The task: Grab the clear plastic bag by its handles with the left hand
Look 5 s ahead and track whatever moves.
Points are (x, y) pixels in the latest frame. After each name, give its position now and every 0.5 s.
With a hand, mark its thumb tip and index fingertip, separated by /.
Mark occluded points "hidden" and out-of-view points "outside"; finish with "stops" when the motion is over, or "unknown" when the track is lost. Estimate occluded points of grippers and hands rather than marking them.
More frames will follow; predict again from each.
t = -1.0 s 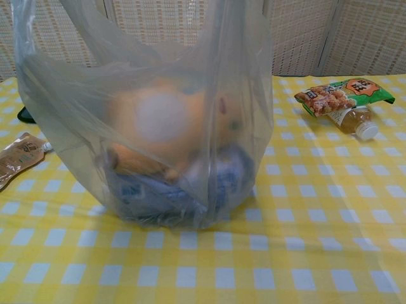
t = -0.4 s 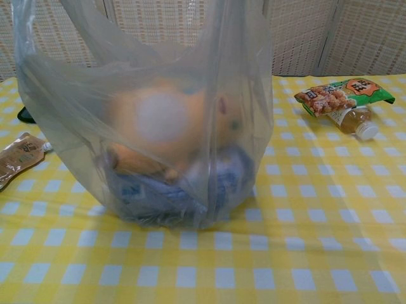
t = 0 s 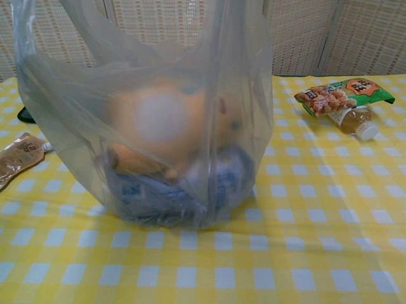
clear plastic bag with plush toy and blue pack: (159, 114) (159, 114) (159, 114) (159, 114) (160, 114) (162, 113) (164, 113) (167, 113) (173, 113) (174, 110) (165, 108)
left robot hand: outside (0, 0)/(8, 0) (13, 0)/(62, 0) (41, 0)/(98, 0) (70, 0)/(130, 0) (102, 0)/(163, 0) (132, 0)/(200, 0) (162, 0)/(237, 0) (190, 0)/(266, 0) (197, 0)/(270, 0) (171, 0)/(200, 0)

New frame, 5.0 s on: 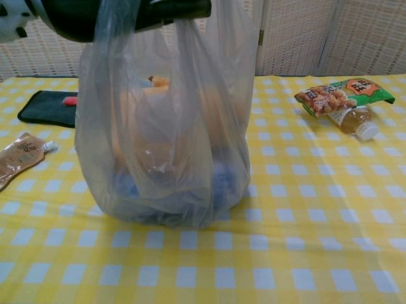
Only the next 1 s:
clear plastic bag with plush toy and blue pack: (165, 108) (155, 101) (136, 82)
left robot hand: (171, 0)/(200, 0) (152, 0)/(174, 0) outside

